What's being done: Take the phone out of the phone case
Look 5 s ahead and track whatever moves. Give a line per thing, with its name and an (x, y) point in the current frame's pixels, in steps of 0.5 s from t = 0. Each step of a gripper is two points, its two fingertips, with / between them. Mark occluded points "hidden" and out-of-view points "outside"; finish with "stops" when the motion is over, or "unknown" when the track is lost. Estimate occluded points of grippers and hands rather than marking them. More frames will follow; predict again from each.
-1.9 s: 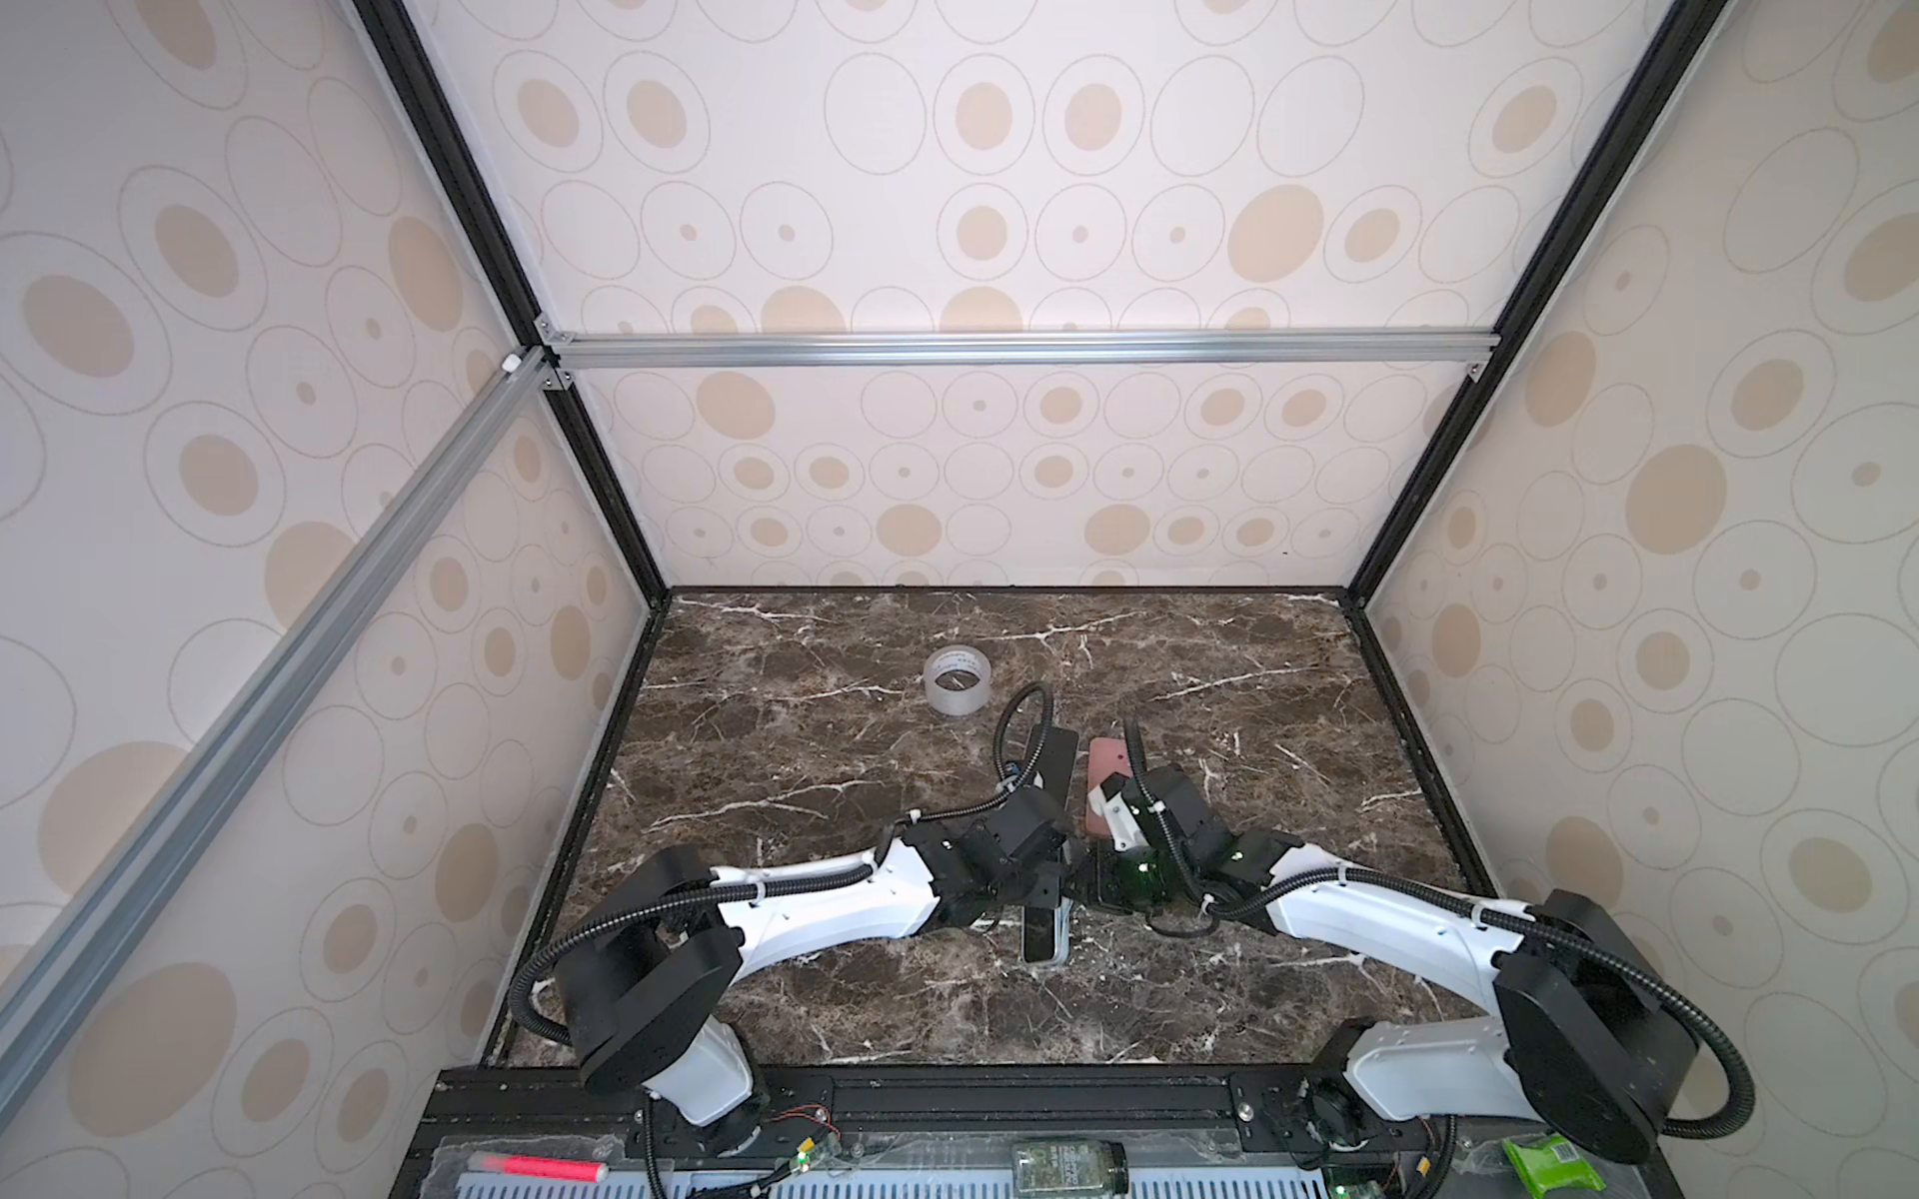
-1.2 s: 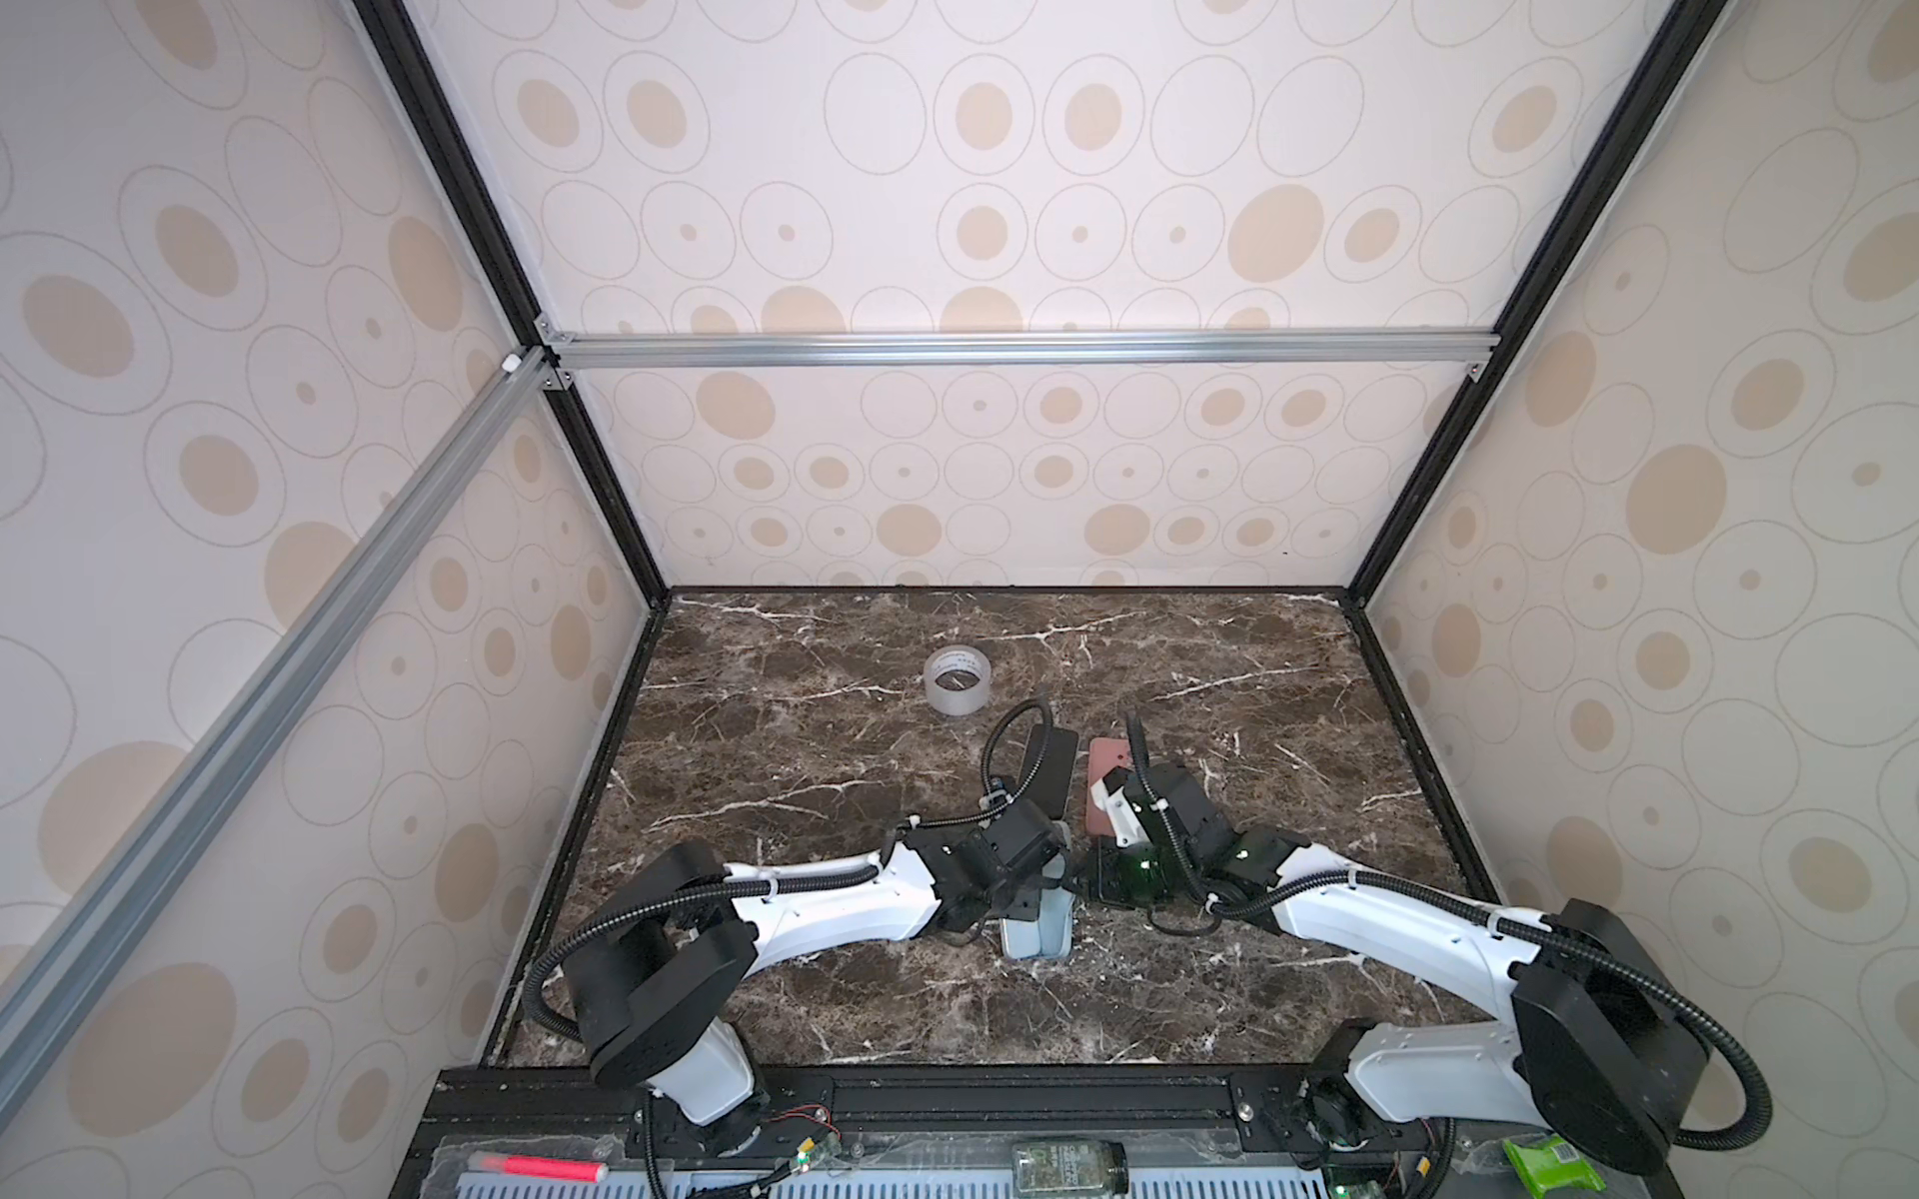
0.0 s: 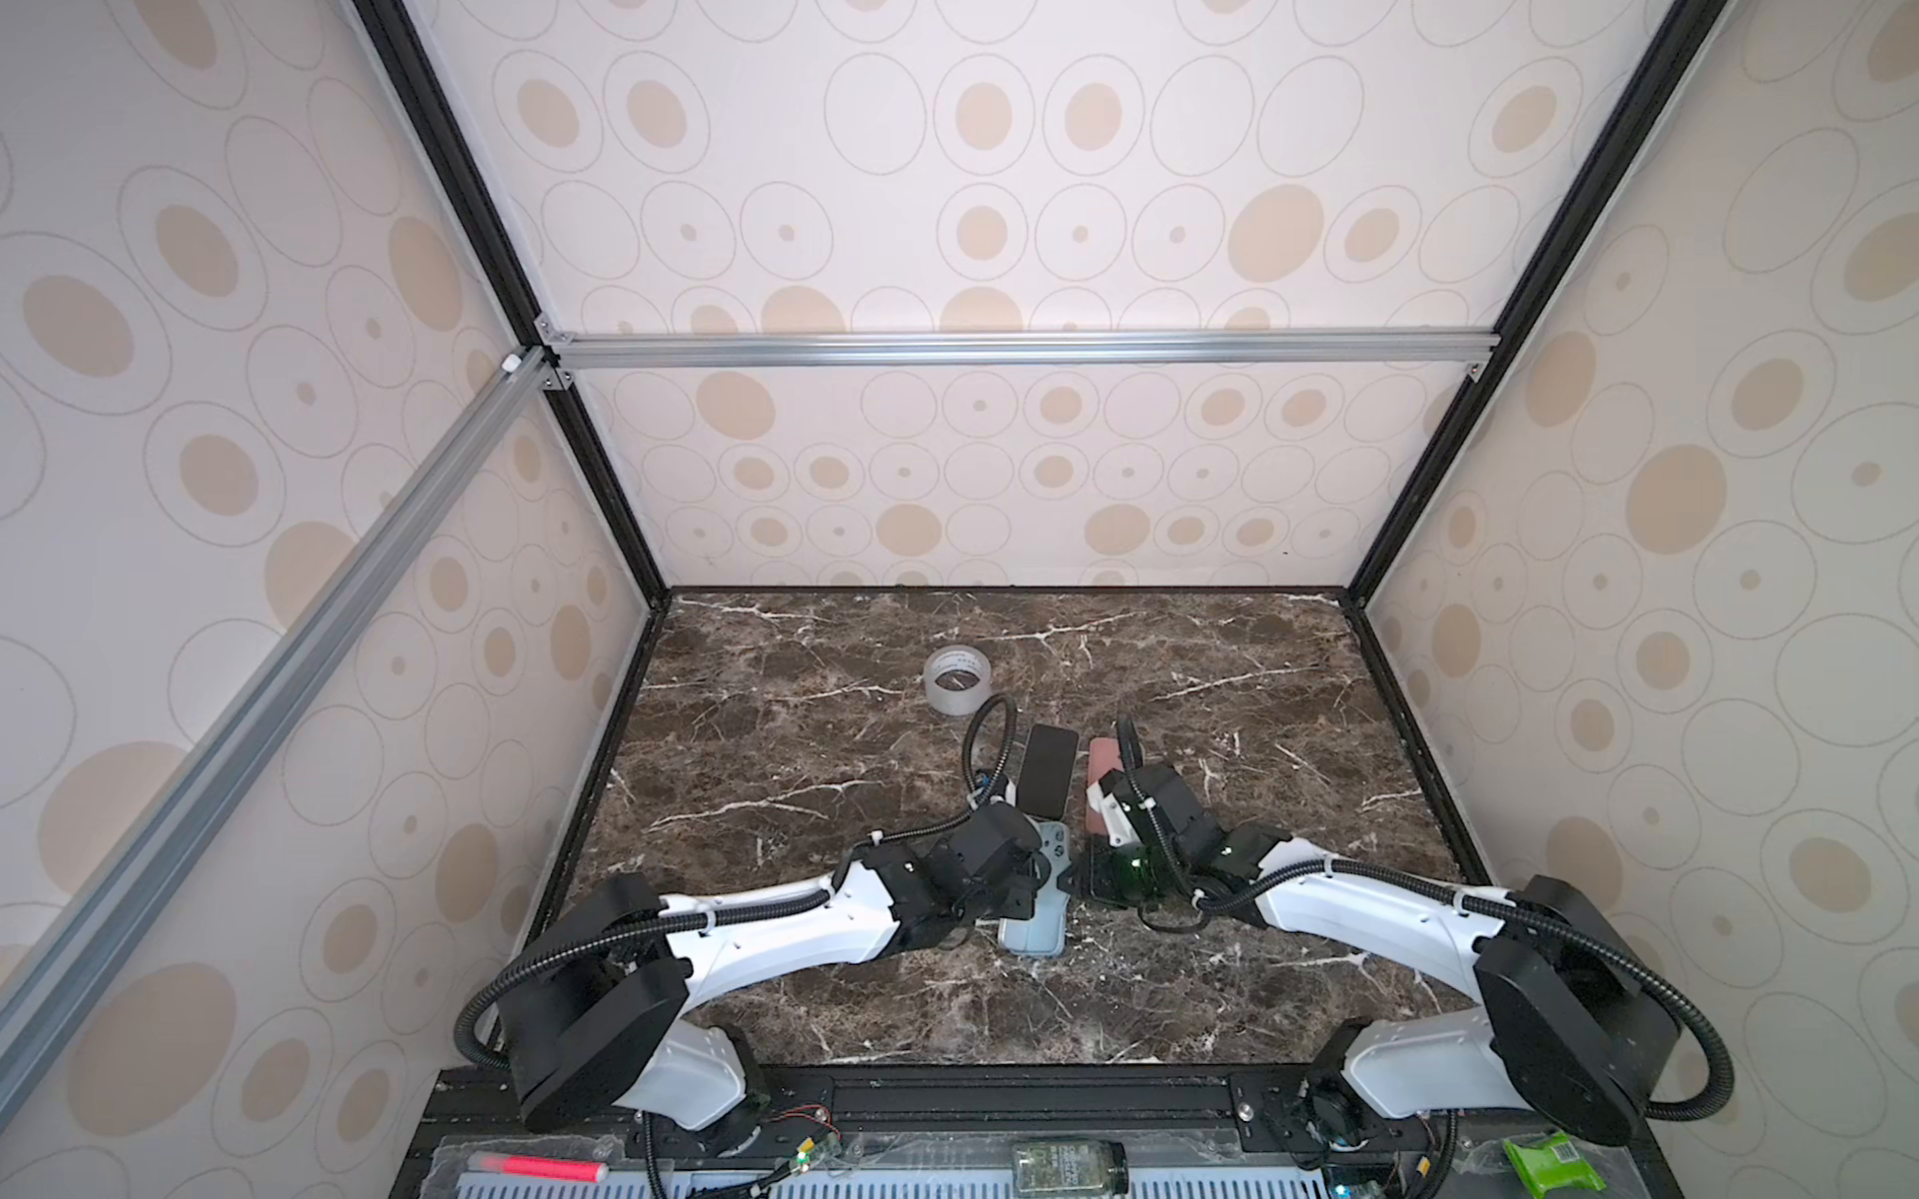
black-screened phone with pale blue back: (1022, 875) (1012, 858) (977, 845) (976, 847) (972, 846) (970, 844) (974, 845) (1038, 877) (1059, 890) stops
light blue phone case: (1037, 890) (1058, 892) (1100, 923) (1102, 916) (1101, 911) (1116, 898) (1120, 898) (1110, 910) stops
robot's left gripper: (1021, 873)/(1026, 873) (1011, 845)/(1016, 845) (979, 835)/(984, 835) (976, 840)/(981, 840) (971, 837)/(977, 838) (967, 832)/(971, 832) (977, 838)/(981, 839) (1046, 866)/(1051, 866) (1062, 884)/(1067, 885) stops
robot's right gripper: (1061, 884)/(1061, 884) (1084, 884)/(1084, 884) (1126, 920)/(1126, 920) (1129, 916)/(1129, 916) (1124, 908)/(1154, 922) (1128, 879)/(1195, 906) (1127, 879)/(1186, 902) (1134, 907)/(1184, 925) (1139, 904)/(1182, 920) (1127, 892)/(1155, 905) (1115, 884)/(1145, 898)

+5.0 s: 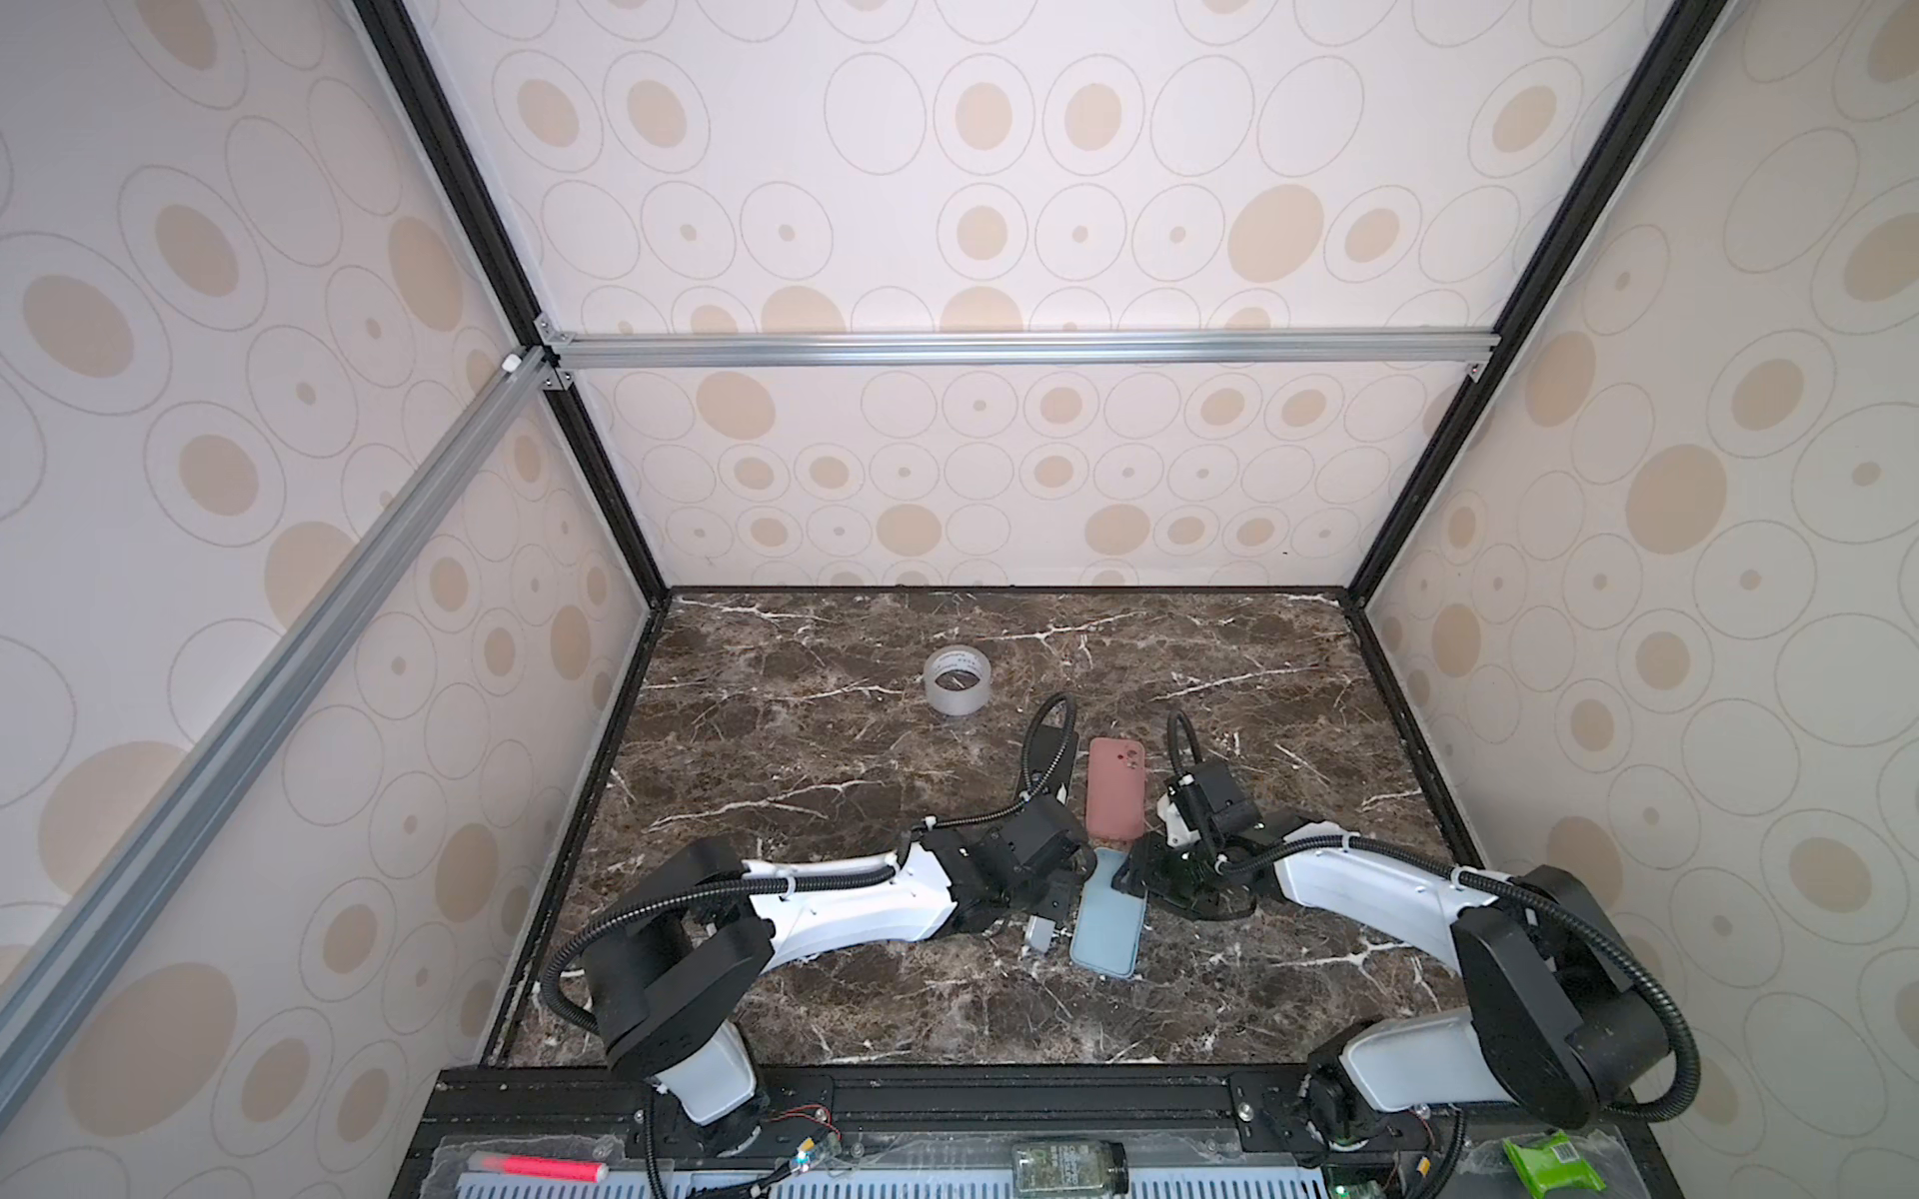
robot's left gripper: (1057, 878)/(1062, 879) (1051, 877)/(1055, 878) (1033, 835)/(1038, 836) (1031, 858)/(1035, 859) (1029, 868)/(1033, 870) (1030, 868)/(1042, 871) (1046, 871)/(1062, 875) (1046, 849)/(1075, 854) (914, 764)/(994, 762) (753, 744)/(835, 727) (719, 774)/(798, 763)
robot's right gripper: (1114, 884)/(1144, 898) (1110, 877)/(1140, 891) (1163, 816)/(1205, 832) (1262, 829)/(1322, 852) (1295, 835)/(1366, 862) (1292, 841)/(1362, 867) (1290, 844)/(1360, 871) (1273, 841)/(1346, 865) (1185, 794)/(1258, 805) (1203, 728)/(1281, 734) (1217, 754)/(1291, 752)

